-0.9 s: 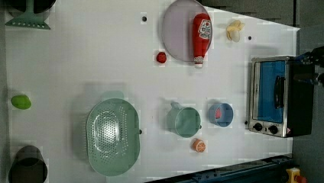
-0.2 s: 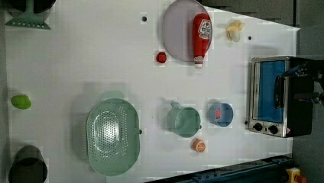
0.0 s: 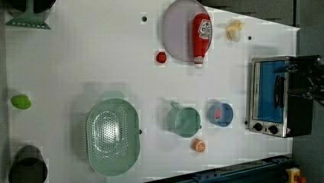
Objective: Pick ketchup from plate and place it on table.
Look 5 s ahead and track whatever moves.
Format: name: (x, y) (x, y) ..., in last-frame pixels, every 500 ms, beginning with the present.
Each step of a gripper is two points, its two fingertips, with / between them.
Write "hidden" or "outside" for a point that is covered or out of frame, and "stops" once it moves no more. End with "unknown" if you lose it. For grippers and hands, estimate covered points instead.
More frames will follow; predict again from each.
red ketchup bottle: (201, 38) (201, 38) (201, 38) (201, 38) (201, 38) (201, 38) (201, 37) (210, 43) (220, 58) (228, 76) (232, 94)
black two-finger gripper: (273, 72)/(287, 92) (242, 66)/(257, 84) (227, 55)/(242, 69) (212, 50)/(227, 59) (196, 45)/(213, 50) (194, 37)/(209, 41) (195, 32)/(206, 36) (204, 37)/(213, 40) (215, 52)/(223, 54) (223, 70)/(232, 72) (228, 87)/(237, 89)

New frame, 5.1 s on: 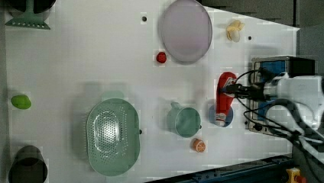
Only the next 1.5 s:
red ketchup bottle: (225, 97) (214, 99) (210, 99) (210, 99)
black two-finger gripper: (220, 90)/(229, 91) (208, 92)/(218, 94) (210, 87)/(224, 93) (255, 69)/(269, 86)

